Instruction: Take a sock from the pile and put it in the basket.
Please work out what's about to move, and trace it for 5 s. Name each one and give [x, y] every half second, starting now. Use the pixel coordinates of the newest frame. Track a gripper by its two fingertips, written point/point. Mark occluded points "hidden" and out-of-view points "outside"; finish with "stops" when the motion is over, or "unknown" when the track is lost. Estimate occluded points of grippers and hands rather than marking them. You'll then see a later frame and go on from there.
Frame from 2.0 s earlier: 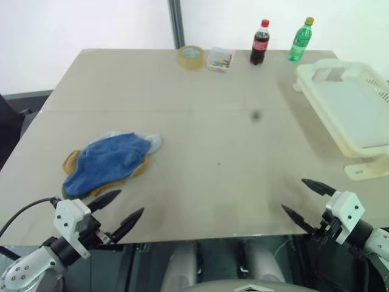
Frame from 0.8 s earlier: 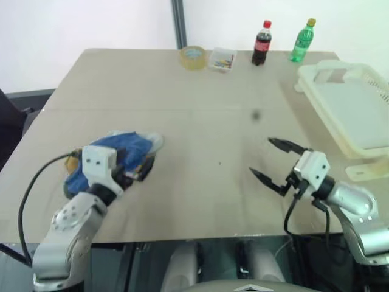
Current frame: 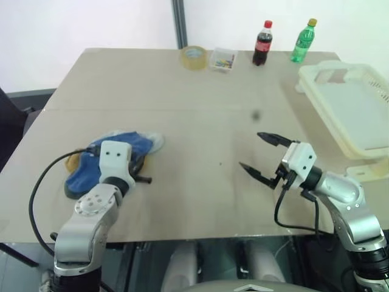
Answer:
blue sock: [106, 168] [105, 168] [107, 167] [108, 167] [109, 166] [110, 165] [113, 162] [120, 159] [171, 154] [228, 152] [235, 151]
blue sock: [117, 150] [116, 150] [118, 149] [119, 148] [120, 148] [121, 147] [122, 146] stops
left gripper: [119, 151]/[145, 156] [118, 155]/[143, 160] [118, 158]/[138, 162] [127, 160]/[134, 162] [130, 160]/[136, 161] [132, 158]/[137, 159] [135, 155]/[140, 156] [142, 150]/[148, 152] [179, 144]/[187, 149] [215, 135]/[227, 143] [201, 140]/[211, 147]
right gripper: [257, 133]/[239, 162] [256, 134]/[238, 163] [253, 136]/[237, 166] [244, 139]/[232, 174] [236, 139]/[227, 178] [232, 142]/[224, 181] [222, 138]/[217, 178] [224, 141]/[222, 179] [242, 138]/[236, 172] [260, 139]/[250, 168] [264, 144]/[252, 172]

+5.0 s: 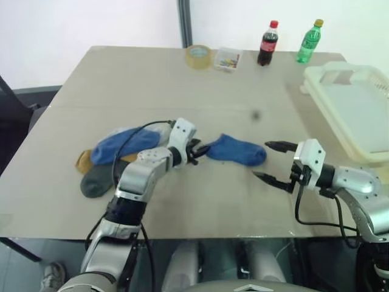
blue sock: [235, 151] [238, 153] [243, 157] [249, 161] [254, 161] [244, 162] [232, 166] [230, 171] stops
left gripper: [201, 140]/[211, 147] [218, 139]/[222, 143] [233, 136]/[238, 141] [232, 129]/[236, 134] [234, 143]/[236, 149] [220, 156]/[223, 159] [204, 168]/[207, 171] [185, 154]/[202, 164] [148, 134]/[170, 136] [143, 137]/[164, 140] [147, 137]/[164, 140]
right gripper: [264, 144]/[252, 172] [266, 142]/[253, 170] [268, 140]/[253, 167] [268, 137]/[252, 162] [276, 154]/[262, 171] [264, 160]/[259, 165] [250, 162]/[248, 166] [249, 148]/[244, 175] [245, 132]/[235, 163] stops

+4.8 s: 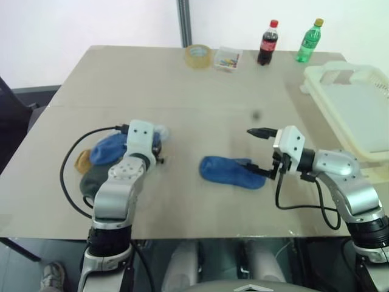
blue sock: [124, 145] [124, 145] [123, 145] [123, 146] [155, 143] [203, 141] [231, 141] [227, 148] [223, 156] [226, 164] [227, 168]
left gripper: [139, 139]/[160, 142] [159, 135]/[169, 136] [154, 136]/[169, 138] [148, 141]/[161, 143] [178, 140]/[185, 141] [209, 130]/[217, 135] [212, 127]/[222, 135] [207, 137]/[214, 144] [201, 148]/[205, 152] [200, 151]/[208, 161] [192, 151]/[203, 164]
right gripper: [246, 131]/[236, 162] [246, 130]/[236, 161] [247, 131]/[237, 162] [248, 131]/[237, 162] [248, 131]/[237, 162] [257, 128]/[244, 155] [262, 126]/[249, 147] [255, 138]/[246, 151] [248, 150]/[244, 155] [250, 159]/[247, 163] [245, 159]/[242, 163]

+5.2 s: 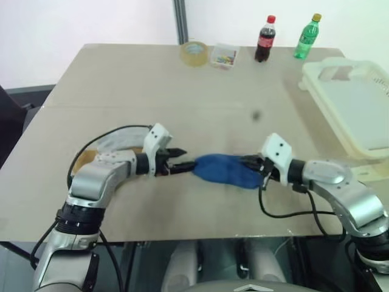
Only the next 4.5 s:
blue sock: [230, 172] [229, 172] [241, 174] [252, 176] [257, 178] [257, 168] [263, 149] [312, 82] [347, 86] [346, 95]
blue sock: [226, 168] [224, 168] [238, 170] [251, 172] [256, 174] [256, 166] [262, 147] [311, 81] [347, 85] [346, 94]
left gripper: [187, 152]/[198, 164] [193, 164]/[205, 177] [223, 165]/[233, 180] [248, 170]/[258, 187] [251, 169]/[259, 187] [243, 158]/[249, 179] [239, 145]/[248, 167] [248, 112]/[262, 132] [251, 93]/[270, 110] [244, 86]/[263, 102]
right gripper: [241, 157]/[238, 161] [236, 167]/[232, 172] [247, 169]/[243, 174] [261, 170]/[256, 179] [269, 165]/[257, 178] [265, 153]/[251, 164] [264, 143]/[258, 149] [311, 79]/[308, 83] [352, 76]/[345, 77] [368, 73]/[349, 63]

